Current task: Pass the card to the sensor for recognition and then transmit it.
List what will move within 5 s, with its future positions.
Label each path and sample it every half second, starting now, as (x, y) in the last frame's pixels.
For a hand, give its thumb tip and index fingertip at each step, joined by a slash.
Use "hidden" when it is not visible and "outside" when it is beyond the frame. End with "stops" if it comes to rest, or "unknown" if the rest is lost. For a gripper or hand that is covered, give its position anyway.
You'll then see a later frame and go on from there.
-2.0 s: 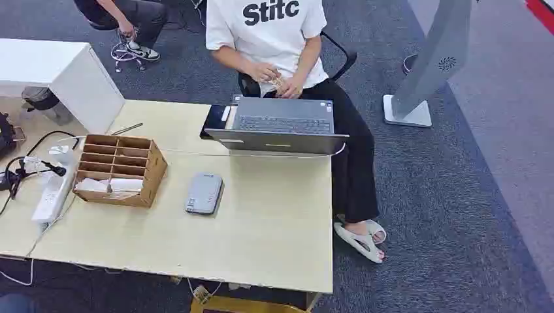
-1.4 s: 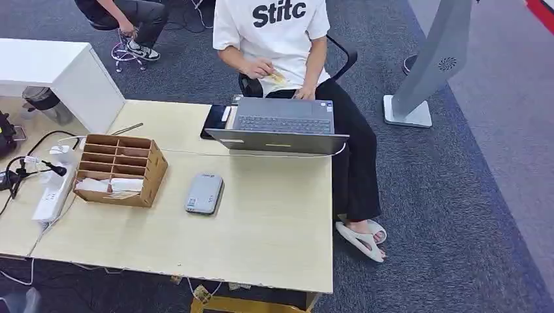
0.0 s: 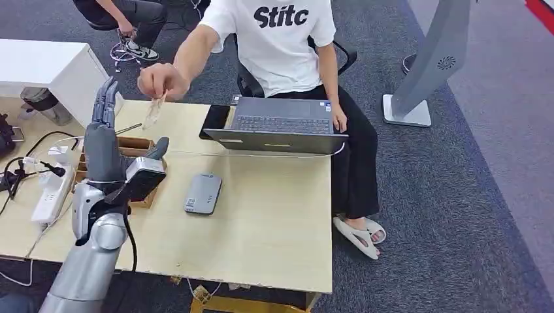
yellow card: (154, 111) (165, 130) (163, 131) (185, 155) (200, 176) (198, 180) (204, 182) (201, 170) (164, 82) (183, 94) (201, 106)
robot hand: (165, 139)/(116, 81) (158, 142)/(160, 112) (153, 132)/(156, 126) (181, 157)/(183, 150) (196, 176)/(198, 167) (193, 180)/(196, 171) (198, 186)/(201, 177) (195, 172)/(197, 163) (157, 86)/(158, 78) (168, 110)/(166, 79) (180, 133)/(175, 81)
human hand on the left: (166, 93)/(158, 97) (184, 118)/(177, 121) (183, 130)/(192, 136) (178, 141)/(171, 142) (177, 144)/(171, 146) (178, 144)/(173, 147) (179, 144)/(174, 147) (179, 144)/(174, 146) (164, 80)/(161, 89) (179, 92)/(176, 101) (195, 103)/(191, 113)

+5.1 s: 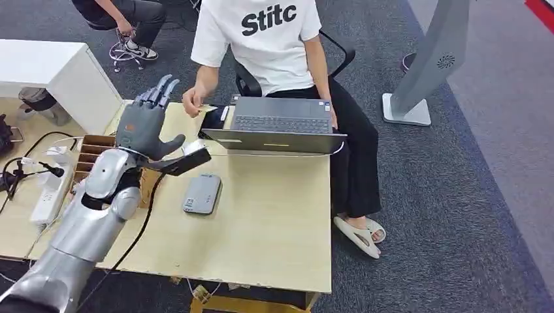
yellow card: (205, 108) (211, 116) stops
robot hand: (183, 137)/(177, 81) (161, 186)/(157, 131) (124, 190)/(114, 137) (117, 189)/(112, 142) (119, 189)/(121, 149) (119, 191)/(126, 155) (119, 194)/(125, 158) (119, 197)/(124, 162) (121, 197)/(127, 165) (126, 211)/(132, 172) (119, 207)/(126, 180)
human hand on the left: (198, 105)/(194, 115) (205, 114)/(199, 122) stops

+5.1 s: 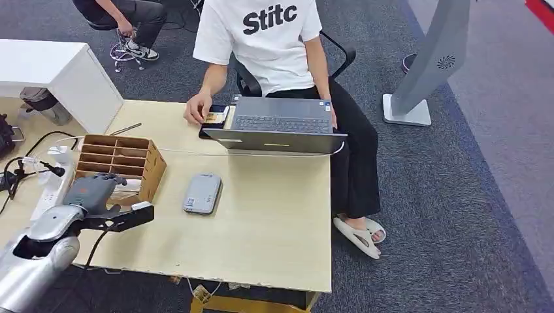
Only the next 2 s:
white card: (125, 187) (126, 185) (123, 168) (115, 127) (111, 100)
robot hand: (118, 207)/(125, 182) (123, 195)/(127, 179) (120, 173)/(121, 164) (108, 134)/(107, 126) (105, 108)/(104, 99)
human hand on the left: (205, 116)/(201, 122) (205, 116)/(201, 122) (195, 108)/(187, 112) (153, 90)/(141, 96) (113, 80)/(101, 94)

